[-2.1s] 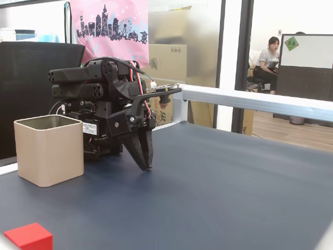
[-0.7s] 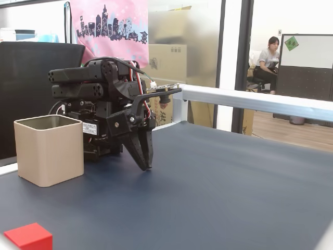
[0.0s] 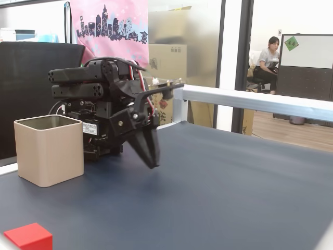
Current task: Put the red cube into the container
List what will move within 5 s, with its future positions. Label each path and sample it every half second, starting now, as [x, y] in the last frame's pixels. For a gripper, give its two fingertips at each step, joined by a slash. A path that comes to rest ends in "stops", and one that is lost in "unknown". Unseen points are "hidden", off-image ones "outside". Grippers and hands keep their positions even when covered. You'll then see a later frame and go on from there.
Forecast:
black robot gripper: [151, 168]/[158, 166] [164, 140]/[171, 138] [144, 130]/[152, 129] [106, 148]/[117, 146] [73, 170]/[99, 168] [42, 196]/[93, 192] [12, 221]/[87, 216] [0, 234]/[83, 229] [1, 238]/[80, 235] [4, 241]/[71, 240] [8, 244]/[61, 246]

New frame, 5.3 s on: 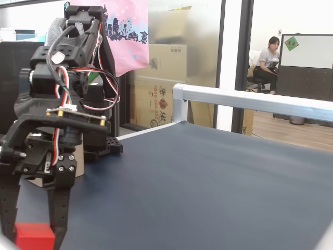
red cube: [34, 242] [109, 161] [80, 94] [68, 97] [56, 99] [48, 103] [46, 105] hidden hidden hidden hidden
black robot gripper: [10, 246]/[55, 249] [89, 170]/[131, 168] [65, 101]/[101, 102] [55, 102]/[85, 105] [45, 103]/[69, 108] [37, 104]/[58, 111] [35, 106]/[61, 112] [33, 106]/[73, 110] [36, 106]/[83, 108] [59, 108]/[92, 109] [81, 110]/[101, 109]

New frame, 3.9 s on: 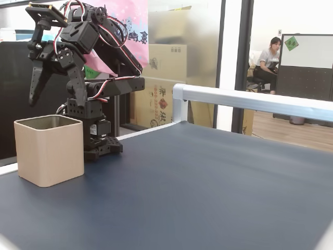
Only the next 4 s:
black robot gripper: [31, 106]/[82, 108] [54, 108]/[91, 109] [77, 110]/[100, 109] [104, 119]/[115, 117] [149, 156]/[156, 154] [142, 170]/[148, 168] stops

